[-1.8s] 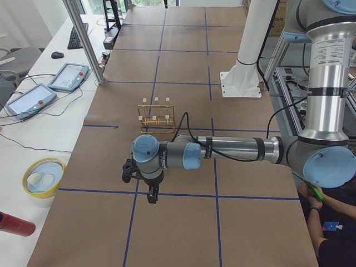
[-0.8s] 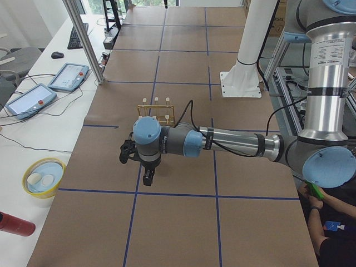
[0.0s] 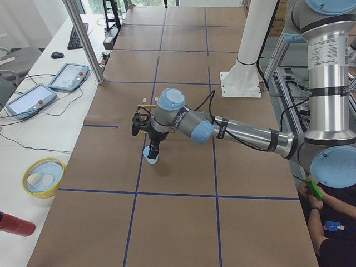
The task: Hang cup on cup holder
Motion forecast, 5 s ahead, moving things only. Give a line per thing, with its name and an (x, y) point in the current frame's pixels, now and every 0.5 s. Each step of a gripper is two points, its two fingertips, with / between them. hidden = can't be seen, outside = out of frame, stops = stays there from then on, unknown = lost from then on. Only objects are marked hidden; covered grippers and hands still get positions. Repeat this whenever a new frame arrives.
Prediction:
robot's left gripper: (150, 157)/(152, 140) (156, 151)/(156, 136) (163, 150)/(161, 136) (170, 154)/(166, 141) (168, 160)/(163, 146) (163, 158)/(158, 144) (161, 159)/(156, 146) (159, 160)/(155, 146) (156, 161)/(152, 148) (156, 164)/(151, 151) (156, 165)/(151, 152)

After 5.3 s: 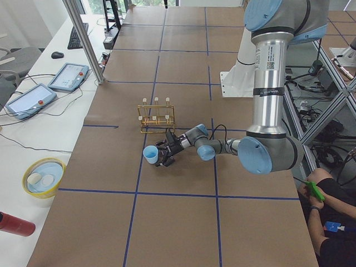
light blue cup: (151, 155) (150, 155) (149, 155) (148, 156) (147, 150) (148, 137) (148, 123) (149, 111) (151, 102) (154, 101) (157, 102)
robot's left gripper: (156, 166)/(151, 153) (155, 167)/(150, 154) (152, 165)/(148, 153) (150, 165)/(146, 154) (143, 164)/(139, 155) (142, 159)/(138, 149) (145, 134)/(142, 121) (146, 116)/(144, 104) (149, 103)/(145, 95) (152, 94)/(146, 92) (155, 94)/(150, 96)

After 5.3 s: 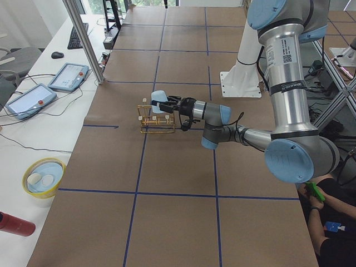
light blue cup: (159, 102) (162, 104) (165, 106) (166, 107) (166, 108) (166, 109) (166, 110) (166, 111) (166, 113) (167, 117) (167, 120)
robot's left gripper: (157, 98)/(152, 103) (159, 104)/(155, 110) (163, 102)/(160, 109) (163, 103)/(161, 110) (163, 105)/(161, 112) (163, 105)/(161, 112) (163, 106)/(161, 113) (163, 107)/(161, 114) (165, 105)/(162, 115) (165, 100)/(162, 111) (167, 96)/(162, 103)

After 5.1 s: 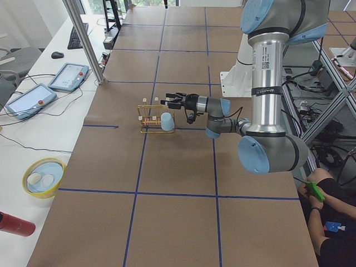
robot's left gripper: (166, 96)/(161, 102) (159, 100)/(153, 97) (157, 114)/(150, 103) (160, 132)/(152, 117) (153, 149)/(146, 131) (145, 158)/(139, 139) (146, 176)/(144, 157) (155, 190)/(158, 172) (157, 193)/(162, 174) (156, 187)/(161, 168) (159, 190)/(163, 170)

